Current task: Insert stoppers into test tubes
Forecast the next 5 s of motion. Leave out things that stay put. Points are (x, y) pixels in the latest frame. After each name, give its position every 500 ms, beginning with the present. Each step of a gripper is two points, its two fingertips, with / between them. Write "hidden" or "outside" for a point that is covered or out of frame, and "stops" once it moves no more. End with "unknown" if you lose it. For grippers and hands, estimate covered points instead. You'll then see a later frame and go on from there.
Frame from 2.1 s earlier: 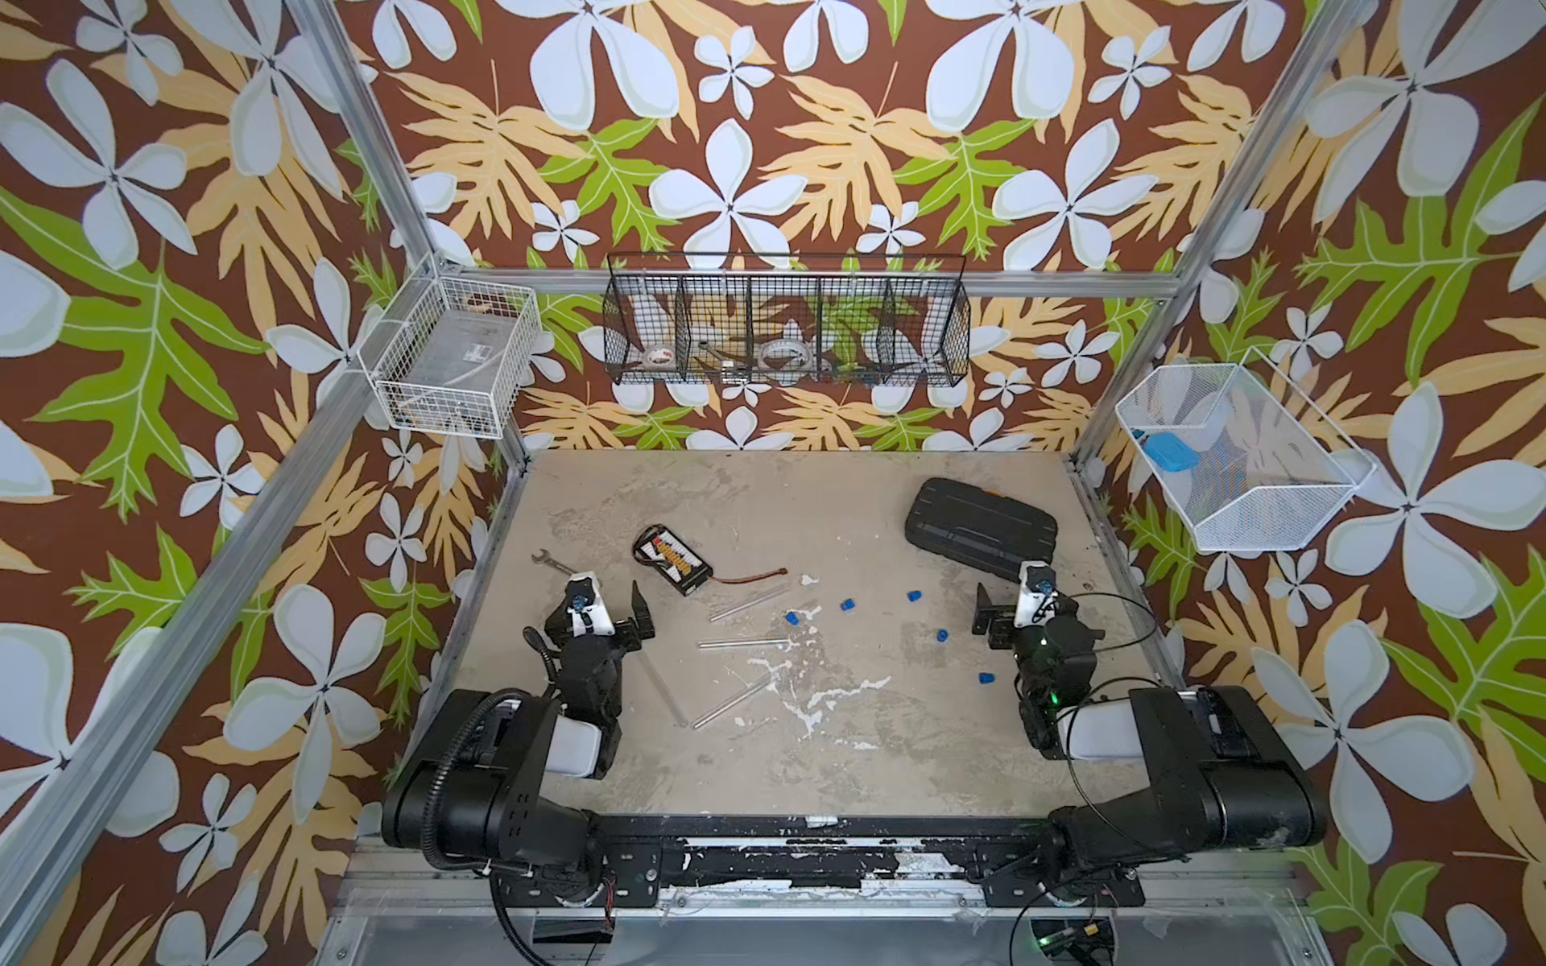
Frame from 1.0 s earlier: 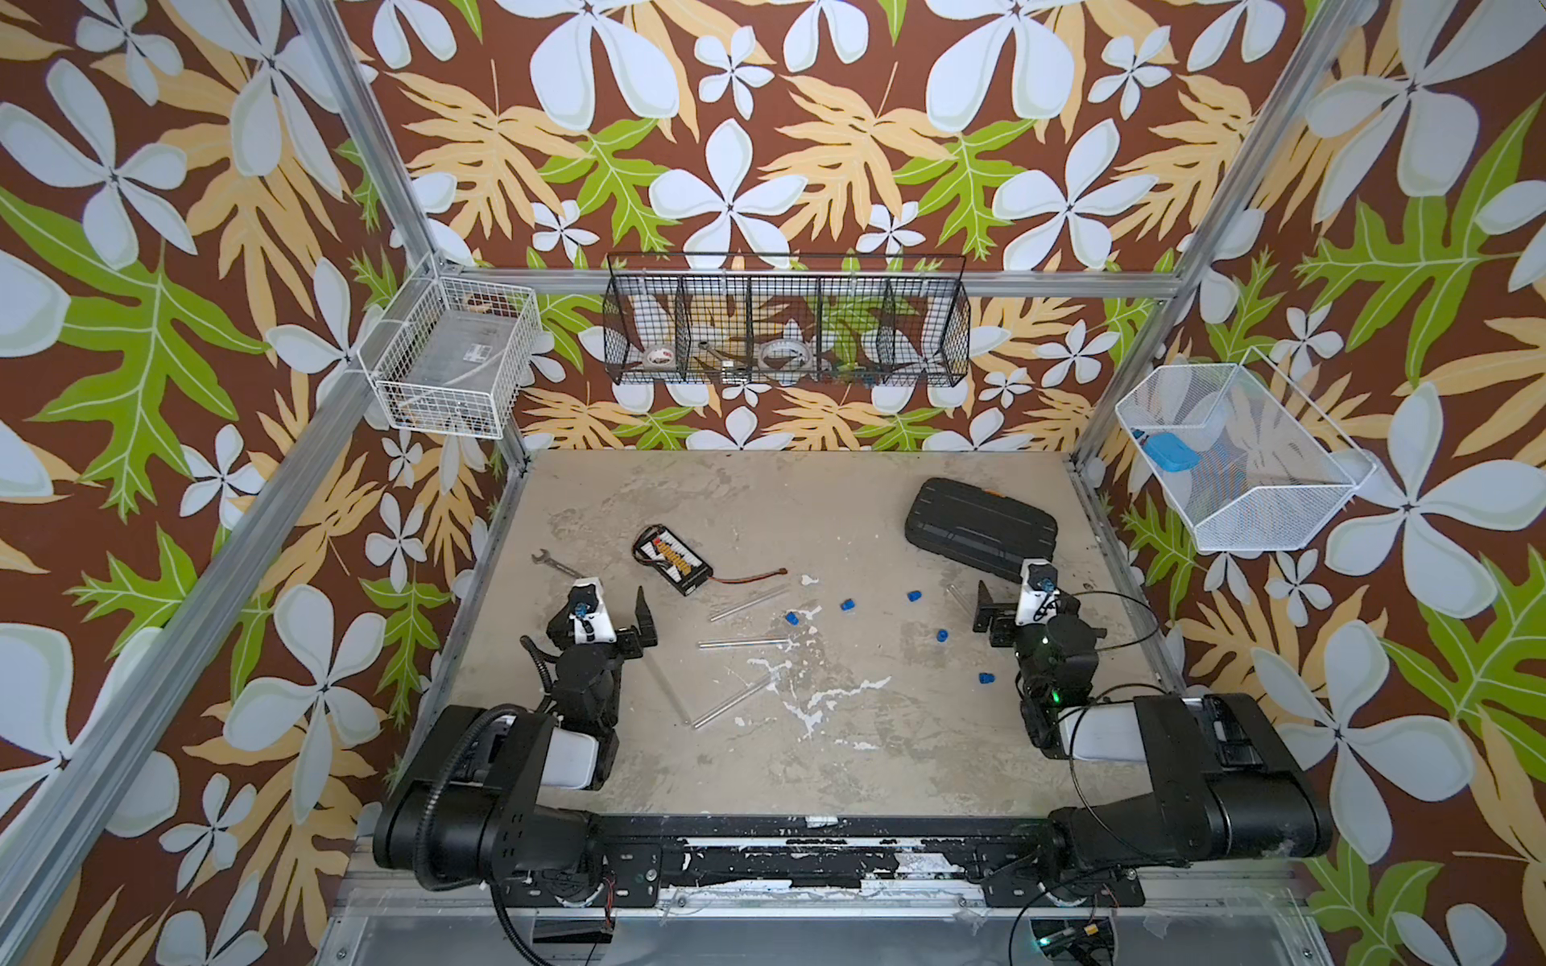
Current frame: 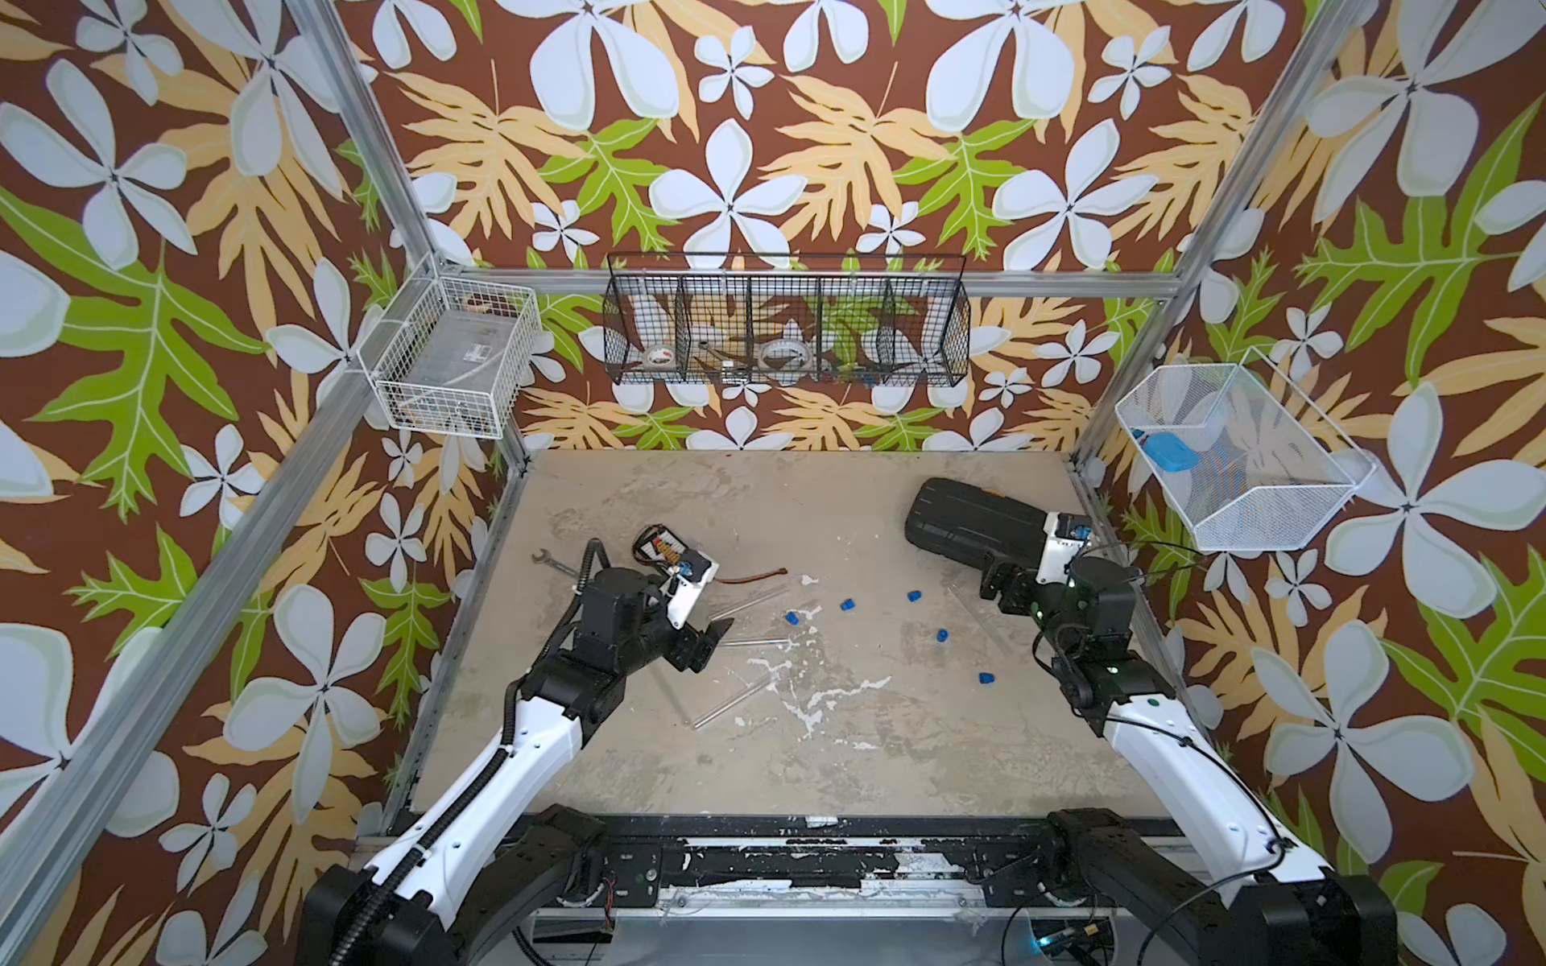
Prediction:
clear test tube: (730, 705) (730, 705) (730, 705) (730, 705) (730, 705) (736, 699) (762, 682) (785, 671) stops
robot's left gripper: (687, 585)/(729, 619) (729, 640)/(759, 680) (725, 672)/(748, 702) (732, 692)/(744, 712) (733, 697)/(739, 707) (734, 694)/(739, 703) (770, 663)/(775, 672) (793, 655)/(798, 665) stops
robot's right gripper: (987, 550)/(1044, 558) (1008, 556)/(1067, 571) (999, 562)/(1055, 577) (1007, 567)/(1062, 585) (1011, 570)/(1067, 589) (1012, 571)/(1069, 588) (950, 583)/(989, 595) (865, 619)/(890, 622) (819, 650)/(840, 649) (815, 654)/(828, 654) (815, 653)/(822, 654)

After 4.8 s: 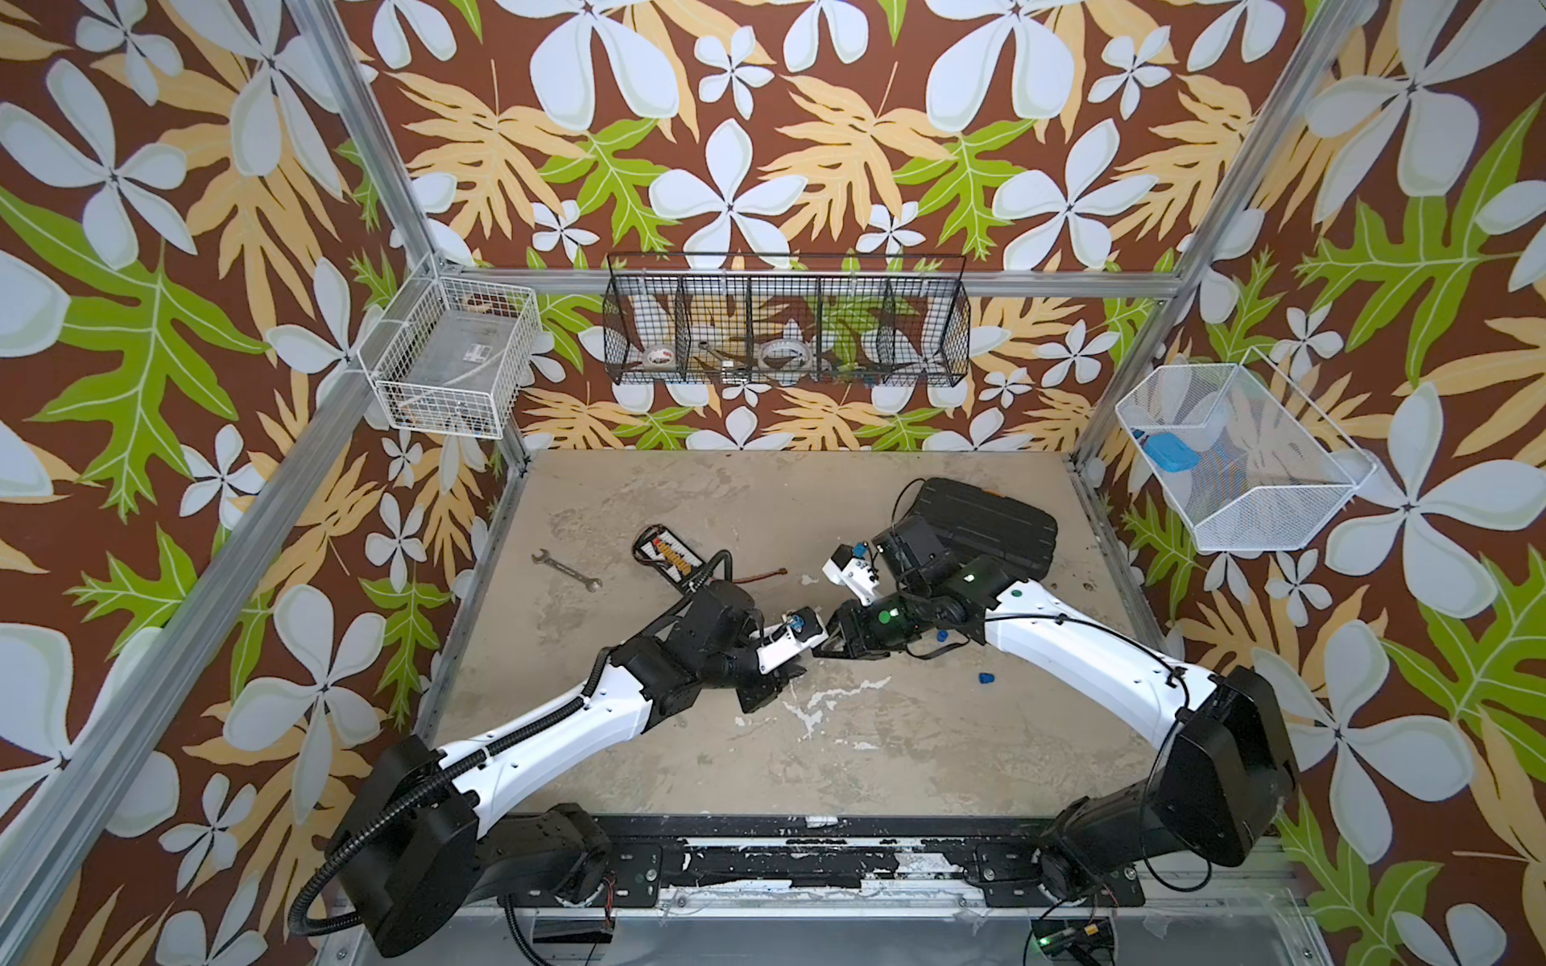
clear test tube: (790, 671) (790, 671) (790, 671) (790, 673) (790, 674) (788, 668) (786, 650) (789, 640) stops
robot's left gripper: (799, 661)/(803, 672) (798, 662)/(802, 673) (791, 657)/(801, 680) (787, 665)/(795, 685) (789, 672)/(793, 682) (785, 668)/(789, 678) (777, 640)/(783, 648) stops
robot's right gripper: (813, 652)/(825, 652) (815, 655)/(819, 655) (816, 659)/(820, 659) (815, 663)/(818, 664) (812, 659)/(816, 659) (804, 652)/(824, 655) (872, 607)/(898, 603) (929, 613)/(956, 610) (933, 632)/(961, 630) (932, 637)/(953, 635) (932, 636)/(948, 634)

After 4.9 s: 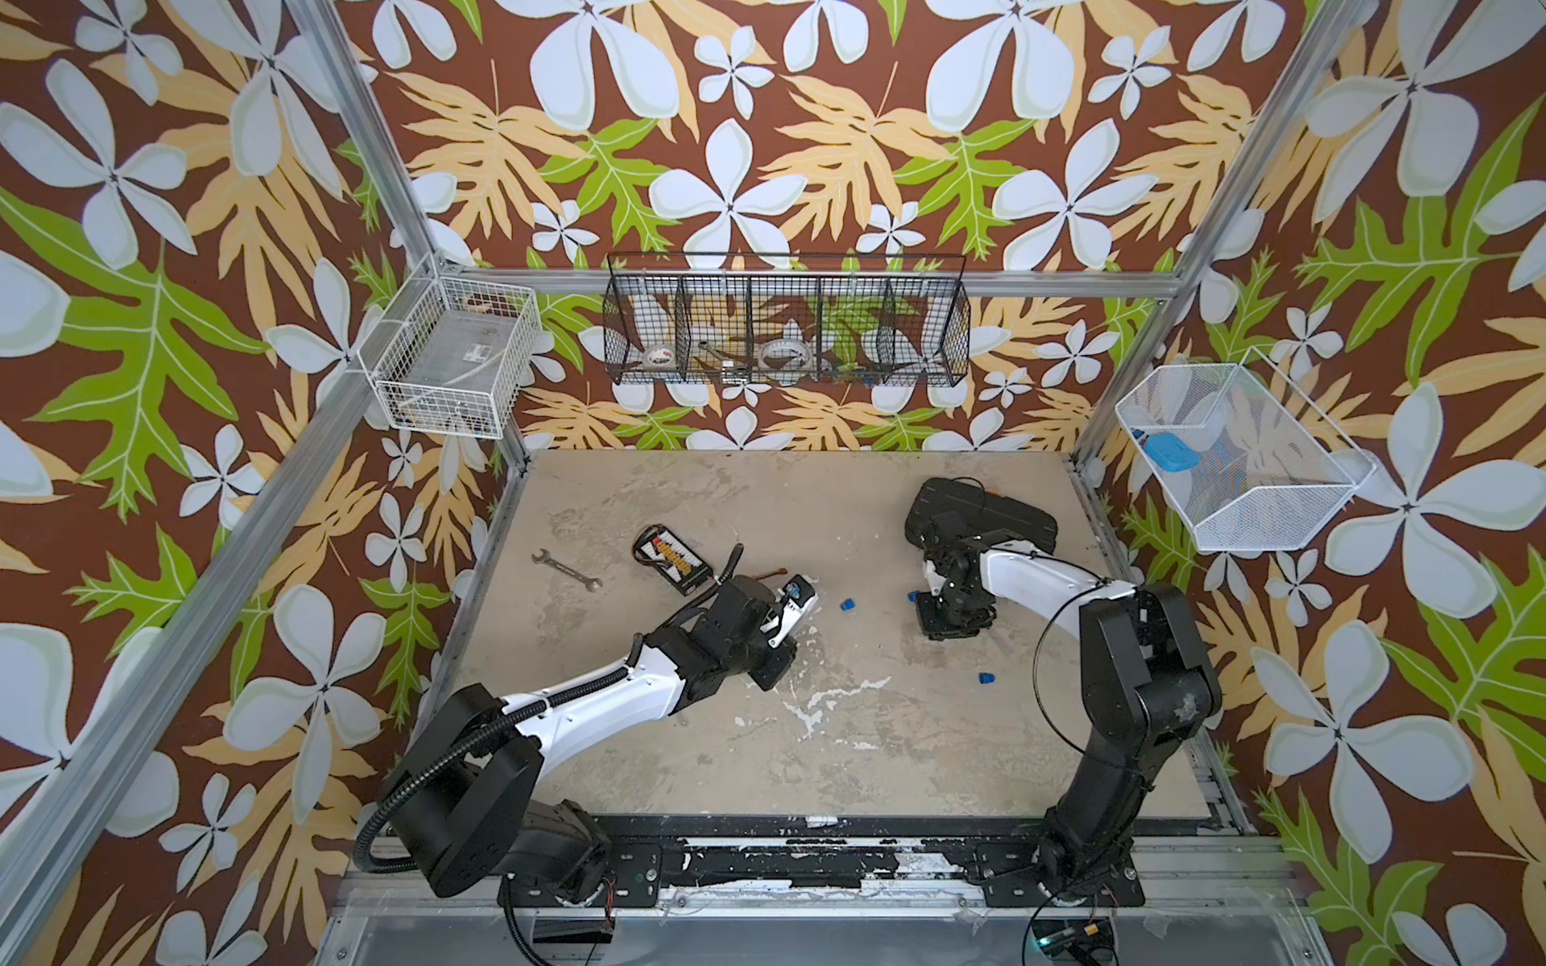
clear test tube: (795, 640) (797, 642) (798, 644) (797, 651) (790, 670) stops
robot's right gripper: (931, 636)/(948, 635) (934, 637)/(948, 635) (937, 635)/(945, 634) (919, 603)/(923, 602) (880, 642)/(883, 640) (848, 649)/(850, 647) (848, 646)/(850, 645) (847, 649)/(849, 647) (834, 642)/(837, 641) (818, 642)/(820, 642) (809, 641)/(812, 642)

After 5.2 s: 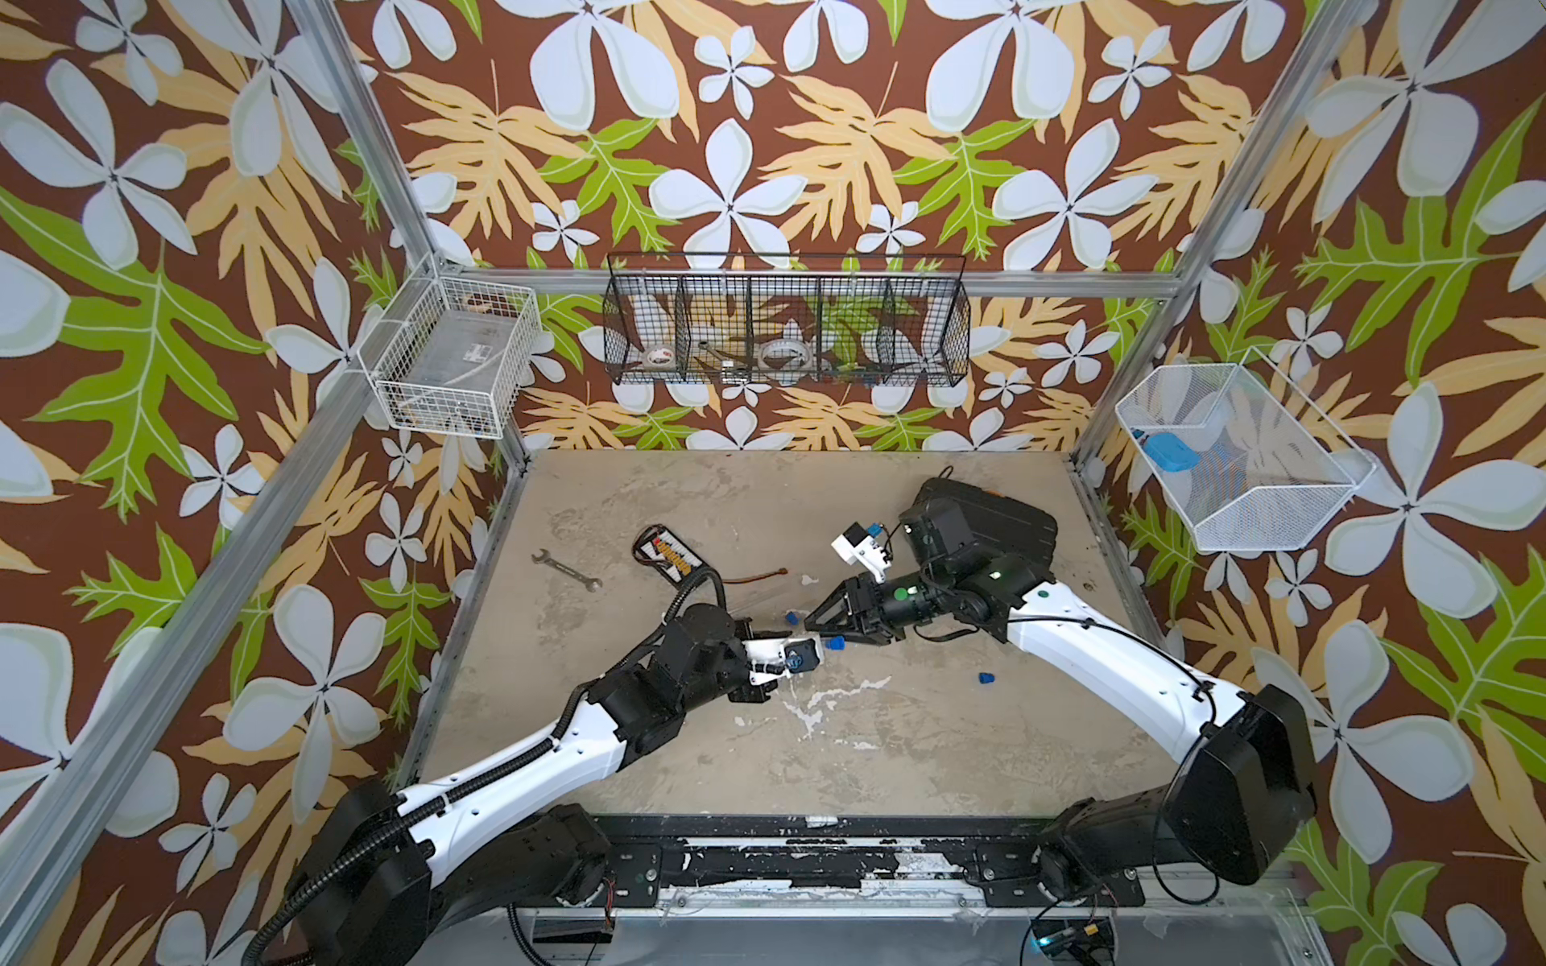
clear test tube: (792, 662) (797, 671) (803, 680) (804, 684) (803, 686) (799, 686) (795, 686) (795, 684) (772, 668) (696, 638) (624, 613)
blue stopper: (833, 642) (838, 654) (841, 664) hidden hidden hidden hidden (838, 676) (813, 649) hidden hidden
robot's left gripper: (788, 633)/(790, 644) (786, 645)/(788, 656) (803, 680)/(804, 691) (805, 686)/(805, 698) (805, 691)/(805, 702) (805, 693)/(805, 704) (789, 685)/(790, 697) (780, 676)/(780, 687) (766, 666)/(768, 676) (697, 616)/(704, 623) (612, 622)/(621, 624)
robot's right gripper: (806, 625)/(820, 632) (876, 606)/(897, 595) (865, 699)/(866, 654) (850, 686)/(846, 657) (847, 685)/(844, 666) (846, 686)/(843, 673) (833, 680)/(832, 672) (827, 679)/(827, 669) (878, 687)/(891, 638) (881, 639)/(916, 622) (874, 625)/(910, 610)

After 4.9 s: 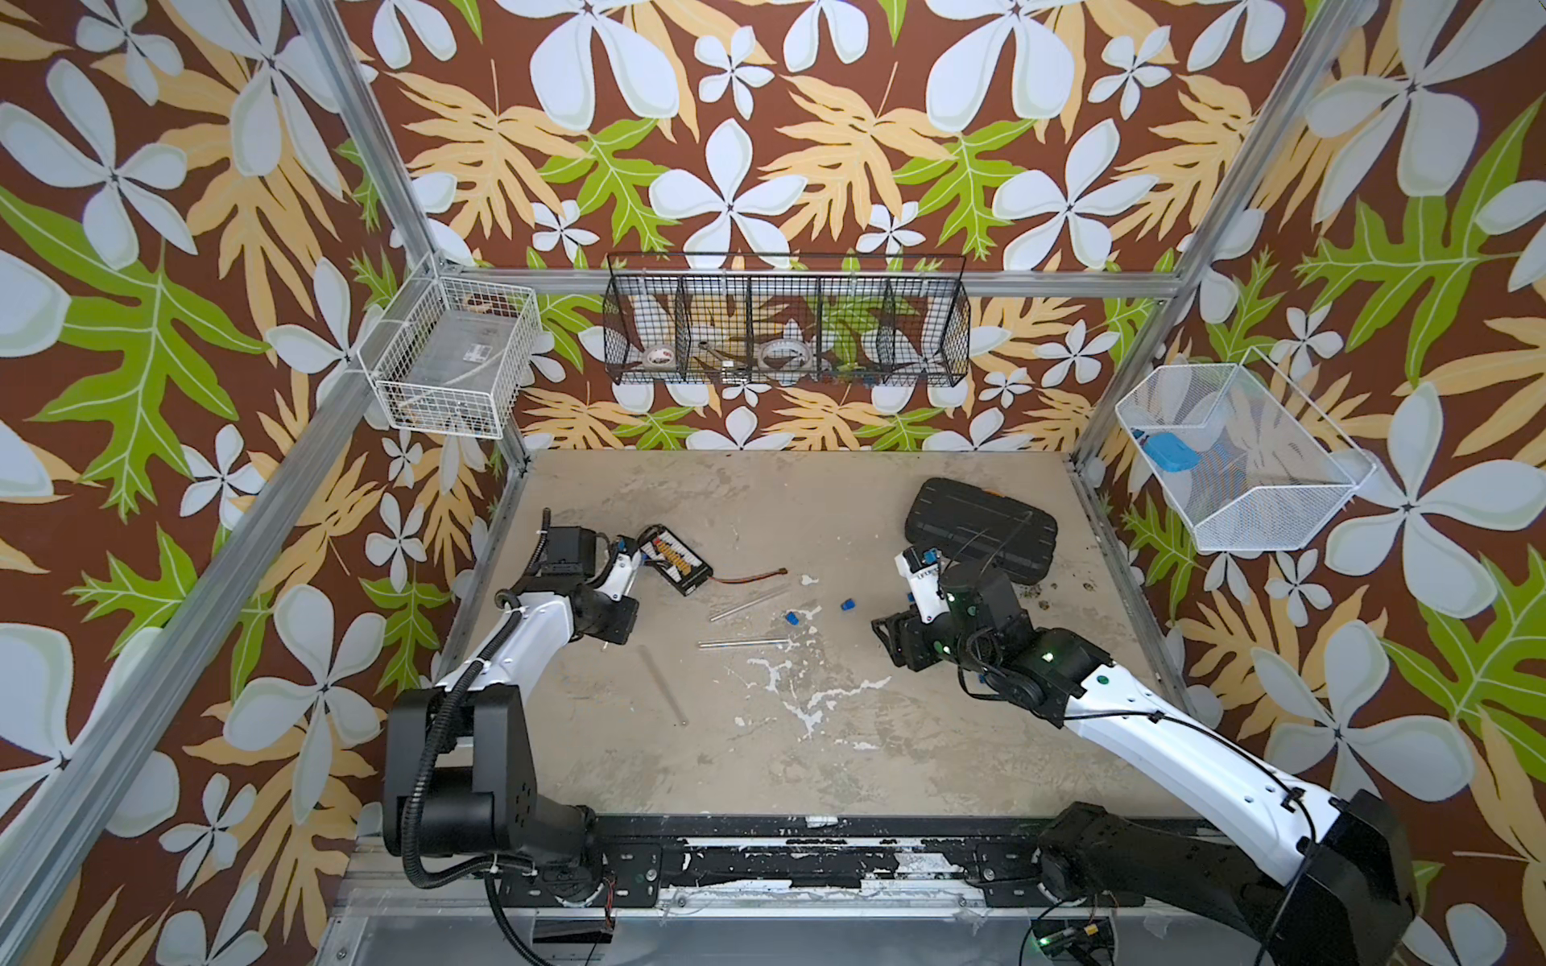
clear test tube: (664, 688) (664, 688) (664, 688) (664, 688) (664, 688) (664, 688) (664, 688) (664, 688) (662, 688) (662, 684) (689, 645)
robot's left gripper: (622, 618)/(630, 620) (615, 632)/(624, 634) (612, 643)/(620, 644) (611, 643)/(622, 645) (594, 630)/(620, 636) (604, 604)/(631, 597) (628, 651)/(655, 638) (642, 677)/(662, 667) (650, 678)/(662, 672) (650, 672)/(660, 668) (678, 619)/(688, 617)
robot's right gripper: (875, 624)/(911, 609) (869, 623)/(904, 606) (870, 626)/(904, 607) (870, 625)/(904, 606) (869, 623)/(905, 603) (878, 634)/(914, 614) (891, 636)/(929, 619) (900, 639)/(938, 622) (903, 641)/(942, 624) (906, 639)/(945, 624) (913, 632)/(950, 621)

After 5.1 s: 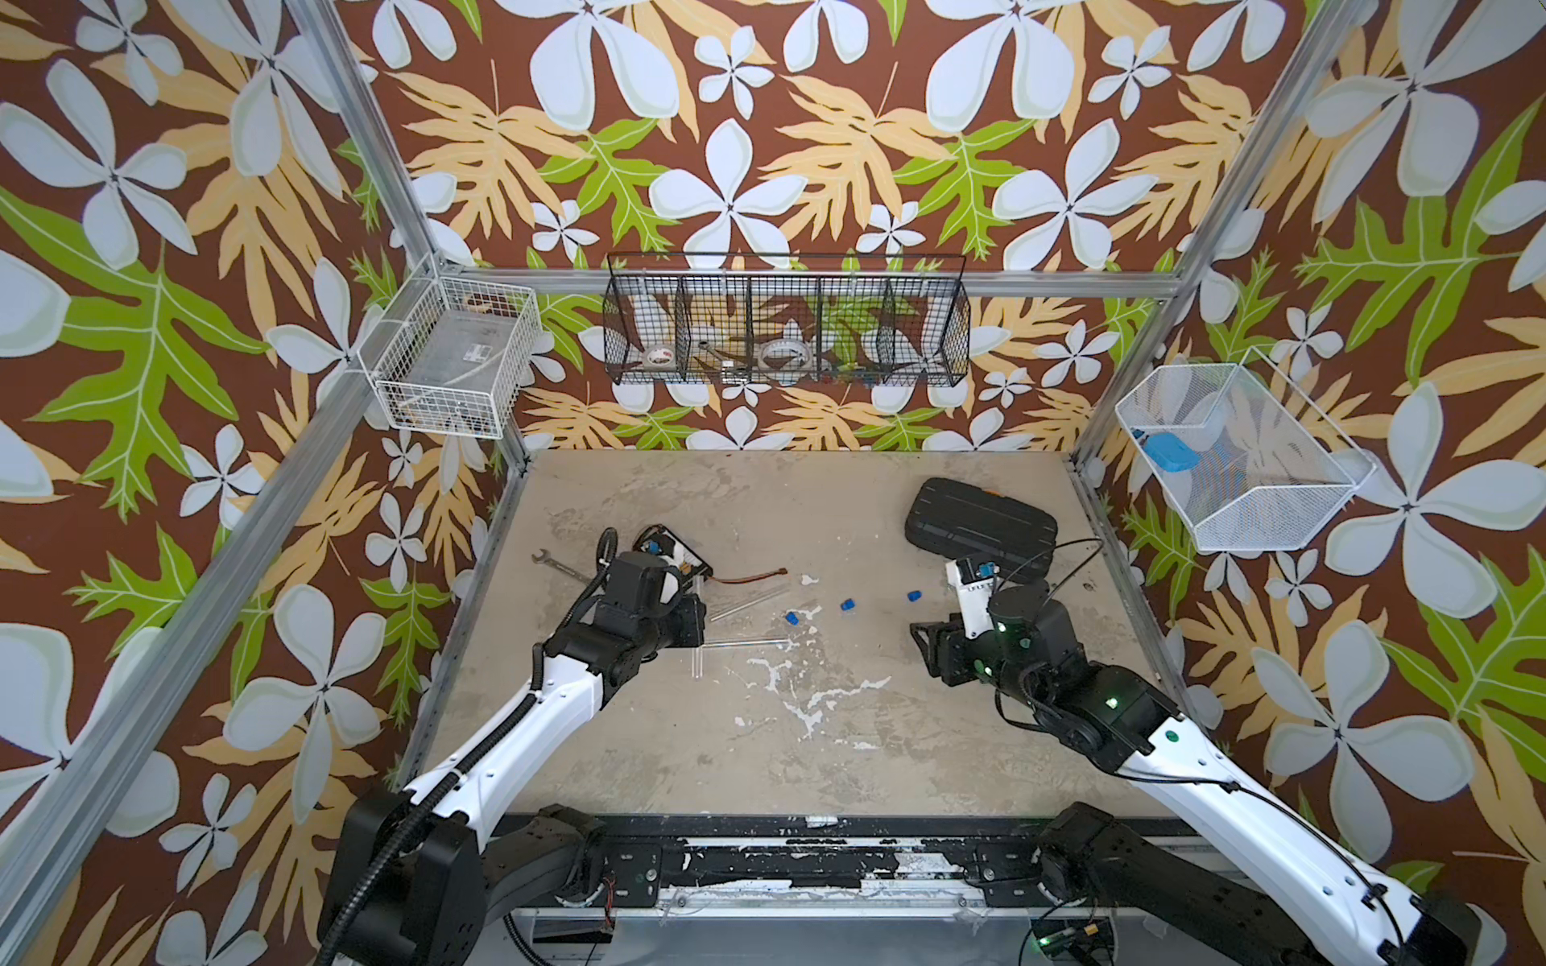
clear test tube: (696, 635) (766, 630) (790, 645) stops
robot's left gripper: (695, 610)/(705, 610) (768, 611)/(775, 618) (798, 627)/(803, 636) (799, 629)/(804, 640) (797, 633)/(802, 644) (795, 635)/(800, 645) (780, 634)/(792, 657) stops
robot's right gripper: (912, 627)/(948, 618) (864, 621)/(888, 605) (813, 614)/(832, 610) (792, 629)/(809, 628) (796, 631)/(805, 631) (799, 632)/(804, 632) (802, 631)/(806, 631) (802, 635)/(805, 635) (796, 630)/(810, 630) (875, 582)/(896, 581) (955, 633)/(982, 638)

